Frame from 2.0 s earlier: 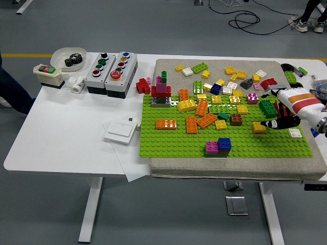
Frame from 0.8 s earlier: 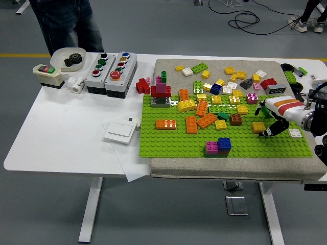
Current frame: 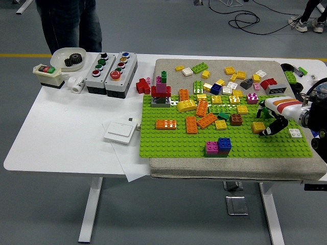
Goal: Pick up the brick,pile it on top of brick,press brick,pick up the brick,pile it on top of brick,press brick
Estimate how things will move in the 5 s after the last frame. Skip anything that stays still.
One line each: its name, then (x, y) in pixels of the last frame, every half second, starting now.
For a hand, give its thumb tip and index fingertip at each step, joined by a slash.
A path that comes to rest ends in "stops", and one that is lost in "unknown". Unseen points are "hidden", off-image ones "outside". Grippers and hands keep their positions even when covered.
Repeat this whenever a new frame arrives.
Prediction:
yellow square brick: (259, 128) (258, 128) (258, 128) (259, 127) (258, 128) (258, 128) (258, 128) (258, 126) (254, 120) (244, 116) (231, 121)
white and black robot hand: (260, 134)/(258, 117) (260, 135)/(259, 119) (258, 135)/(258, 120) (258, 133)/(259, 121) (258, 135)/(258, 121) (258, 135)/(258, 122) (258, 135)/(258, 122) (258, 132)/(258, 120) (254, 126)/(254, 114) (244, 122)/(244, 109) (230, 129)/(231, 115)
human hand on the left: outside (35, 14)/(30, 18) outside (56, 12)/(52, 13) outside outside outside outside outside outside outside

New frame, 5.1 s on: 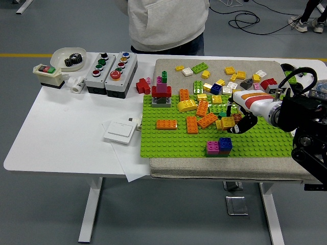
yellow square brick: (228, 123) (214, 134) (207, 140) (209, 141) (211, 142) (213, 143) (214, 143) (215, 144) stops
white and black robot hand: (227, 130)/(228, 117) (214, 141)/(214, 127) (207, 146)/(207, 132) (209, 148)/(209, 134) (211, 149)/(211, 135) (212, 149)/(213, 136) (213, 150)/(214, 136) (214, 151)/(215, 137) stops

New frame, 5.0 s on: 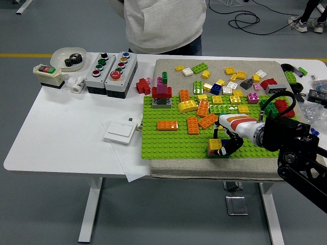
white and black robot hand: (215, 152)/(215, 138) (215, 153)/(215, 139) (215, 154)/(215, 139) (215, 154)/(215, 139) (216, 154)/(215, 139) (217, 154)/(214, 139) (217, 157)/(211, 139) (212, 164)/(209, 138) (214, 159)/(210, 133) (217, 153)/(210, 122) (220, 151)/(210, 112)
human hand on the right: outside outside (236, 49)/(242, 56) (212, 80)/(225, 93) (207, 87)/(221, 100) stops

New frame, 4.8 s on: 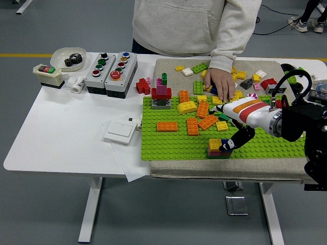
white and black robot hand: (219, 149)/(209, 113) (221, 154)/(210, 109) (211, 160)/(206, 111) (205, 181)/(196, 139) (202, 182)/(194, 143) (206, 183)/(198, 146) (209, 185)/(201, 149) (211, 186)/(203, 151) (212, 187)/(203, 152) (212, 184)/(204, 149) (214, 183)/(206, 148)

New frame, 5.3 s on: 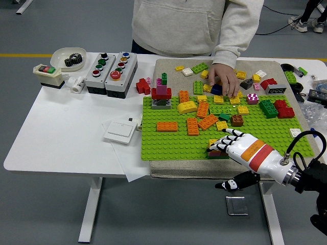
brown square brick: (237, 120) (237, 120) (237, 120) (237, 120) hidden (257, 126) stops
light green flat brick: (220, 110) (220, 110) (220, 110) (220, 110) (220, 110) (220, 110) (222, 108) (243, 108) (254, 107) stops
white and black robot hand: (215, 186)/(207, 150) (216, 187)/(208, 152) (215, 187)/(207, 151) (216, 176)/(209, 141) (228, 150)/(226, 114) (250, 128)/(261, 96) (261, 127)/(272, 97) (263, 127)/(269, 99) (262, 128)/(263, 105) (258, 130)/(259, 112) (255, 131)/(255, 112)
human hand on the right: (212, 85)/(225, 95) (214, 86)/(231, 98) (222, 94)/(234, 102) (239, 114)/(242, 124) (243, 111)/(251, 118) (220, 104)/(225, 112) (223, 103)/(227, 112) (242, 102)/(249, 111) (248, 104)/(261, 109) (245, 100)/(259, 101) (243, 100)/(258, 100)

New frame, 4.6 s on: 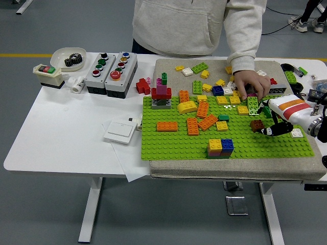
light green flat brick: (253, 106) (252, 106) (252, 106) (252, 106) (253, 106) (253, 103) (251, 100) (249, 100) (251, 99) (258, 114) (257, 119)
white and black robot hand: (258, 131)/(258, 113) (254, 131)/(254, 112) (254, 131)/(254, 113) (255, 134)/(256, 121) (254, 131)/(258, 120) (254, 128)/(260, 119) (255, 128)/(260, 119) (256, 128)/(259, 117) (259, 120)/(257, 96) (262, 121)/(258, 92) (267, 128)/(260, 99)
human hand on the right: (244, 99)/(259, 99) (242, 100)/(258, 101) (243, 101)/(258, 101) (244, 101)/(259, 100) (244, 100)/(259, 100) (247, 98)/(260, 99) (247, 96)/(259, 100) (246, 95)/(258, 100) (251, 93)/(262, 100) (262, 107)/(271, 114) (264, 113)/(275, 123)

